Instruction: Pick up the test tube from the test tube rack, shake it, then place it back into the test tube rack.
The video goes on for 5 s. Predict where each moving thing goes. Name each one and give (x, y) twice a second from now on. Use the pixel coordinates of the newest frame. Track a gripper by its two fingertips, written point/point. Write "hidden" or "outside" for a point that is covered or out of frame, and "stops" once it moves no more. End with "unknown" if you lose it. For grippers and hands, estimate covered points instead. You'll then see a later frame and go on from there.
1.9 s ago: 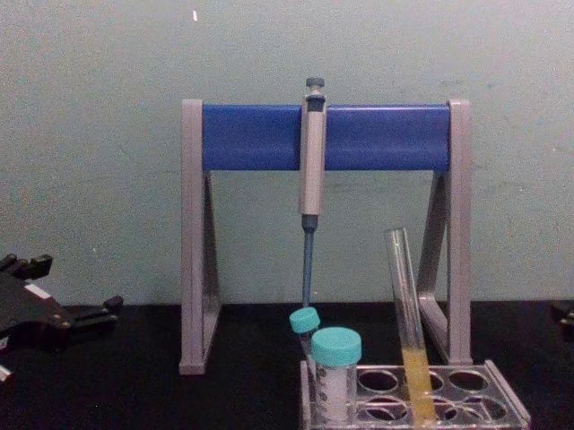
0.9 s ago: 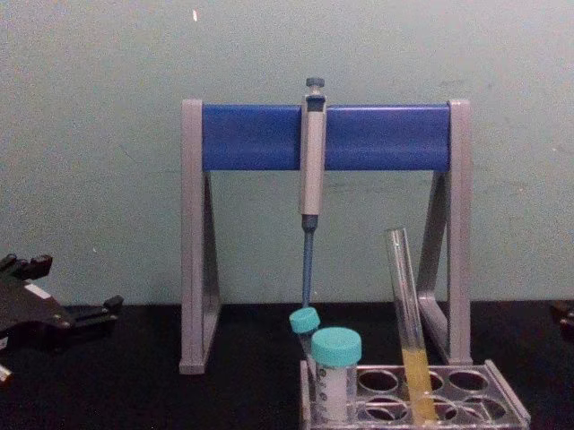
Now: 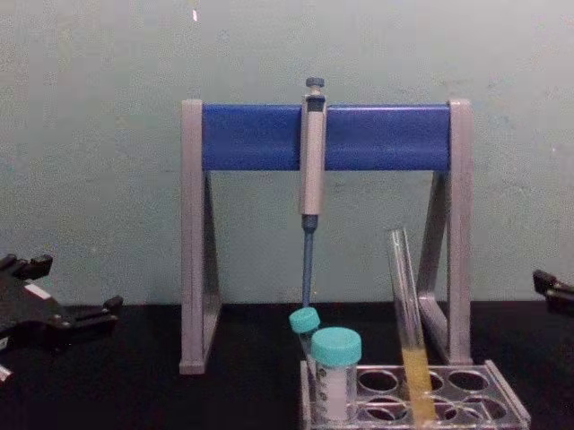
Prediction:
robot's right gripper: (539, 275)/outside (483, 235)/(546, 198) (420, 258)/(473, 227) (378, 280)/(429, 249) (371, 293)/(422, 263) (373, 298)/(424, 270) (373, 300)/(424, 272) (373, 300)/(424, 272) (381, 294)/(414, 276) (395, 288)/(407, 281) (395, 288)/(407, 281)

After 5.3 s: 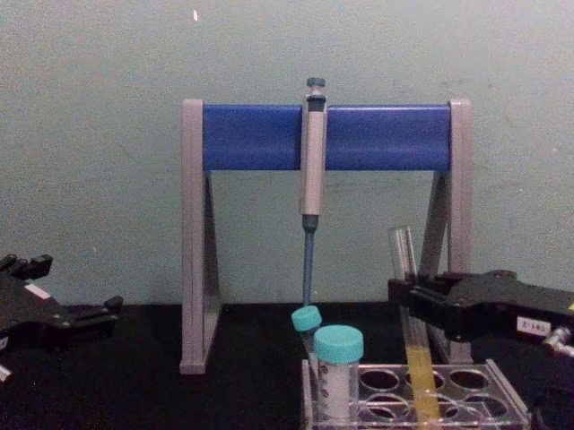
glass test tube with yellow liquid: (416, 330) (425, 299) (457, 224) (507, 214) (502, 216) (466, 220) (514, 243) (512, 233) (494, 214) (477, 214) (479, 228)
robot's right gripper: (396, 288)/(408, 281) (404, 249)/(417, 243) (446, 171)/(459, 167) (498, 165)/(513, 160) (490, 165)/(504, 160) (452, 168)/(462, 162) (496, 186)/(506, 179) (550, 180)/(563, 174) (507, 164)/(521, 159) (439, 153)/(450, 149) (467, 172)/(475, 167)

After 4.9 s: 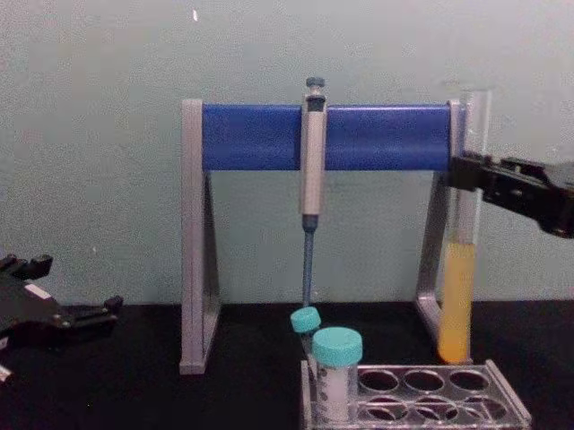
glass test tube with yellow liquid: (465, 226) (537, 237) (508, 226) (483, 220) (479, 234) (540, 244) (517, 227) (481, 218) (459, 230) (442, 250) (426, 270)
robot's right gripper: (452, 166)/(461, 161) (524, 179)/(534, 174) (516, 170)/(529, 164) (462, 161)/(473, 156) (469, 173)/(478, 169) (525, 188)/(536, 182) (501, 164)/(514, 160) (471, 163)/(481, 159) (449, 173)/(458, 169) (429, 198)/(438, 193) (412, 219)/(421, 214)

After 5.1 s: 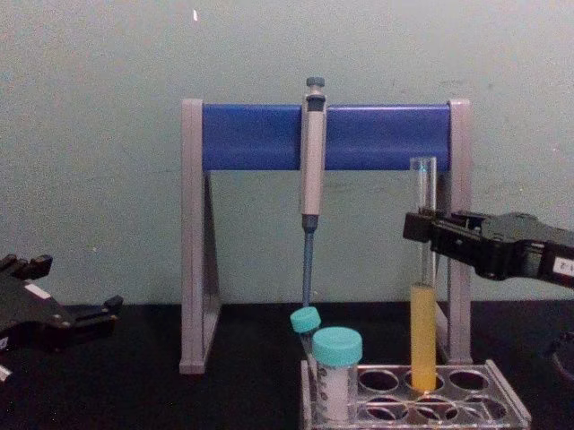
glass test tube with yellow liquid: (423, 274) (419, 290) (416, 307) (413, 321) (413, 326) (413, 330) stops
robot's right gripper: (410, 221)/(419, 216) (403, 243)/(412, 237) (398, 262)/(407, 256) (395, 276)/(405, 270) (395, 284)/(405, 278) (395, 286)/(404, 280) (395, 286)/(404, 279) (395, 285)/(404, 279) (382, 291)/(410, 272) (378, 295)/(417, 269) (383, 279)/(424, 253)

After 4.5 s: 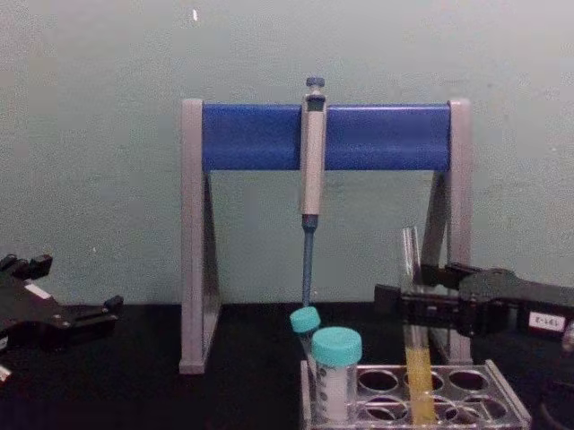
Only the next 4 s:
robot's right gripper: (378, 295)/(417, 269) (383, 279)/(424, 253) (456, 197)/(516, 177) (495, 282)/(561, 266) (498, 322)/(563, 309) stops

